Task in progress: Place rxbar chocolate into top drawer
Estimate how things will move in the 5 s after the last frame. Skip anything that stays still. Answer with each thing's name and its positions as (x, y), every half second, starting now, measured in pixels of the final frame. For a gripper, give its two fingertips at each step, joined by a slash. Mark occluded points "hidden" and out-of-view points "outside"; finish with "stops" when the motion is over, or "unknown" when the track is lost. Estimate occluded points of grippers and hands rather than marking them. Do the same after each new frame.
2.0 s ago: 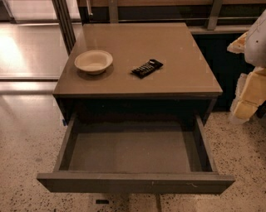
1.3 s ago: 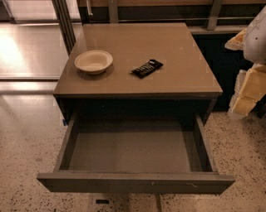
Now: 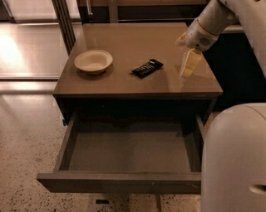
robot gripper: (183, 79)/(176, 42) (166, 76)/(162, 40) (160, 71)/(157, 33) (159, 75)/(158, 40) (156, 79)/(156, 49) (152, 82)/(152, 56) (148, 81)/(148, 58) (146, 80)/(147, 59) (145, 79)/(147, 60) (144, 78)/(146, 62) (145, 69)/(145, 61)

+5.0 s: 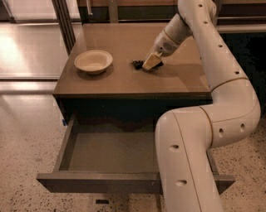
black rxbar chocolate bar: (148, 65) (147, 64) (147, 65) (147, 65) (147, 68) (147, 71) (149, 75) (149, 80) (150, 89) (148, 109) (146, 123)
robot gripper: (145, 69)/(145, 61) (144, 68)/(145, 61) (144, 69)/(145, 61) (144, 69)/(145, 62) (144, 70)/(144, 64) (144, 71)/(143, 66) (147, 70)/(145, 66) (147, 76)/(145, 71) (150, 84)/(148, 79) (147, 106)/(145, 101) (144, 121)/(142, 116)

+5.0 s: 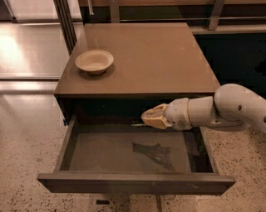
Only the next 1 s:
black rxbar chocolate bar: (146, 123) (151, 136) (151, 138)
robot gripper: (144, 121)/(142, 116) (149, 117)/(147, 112) (152, 117)/(150, 112)

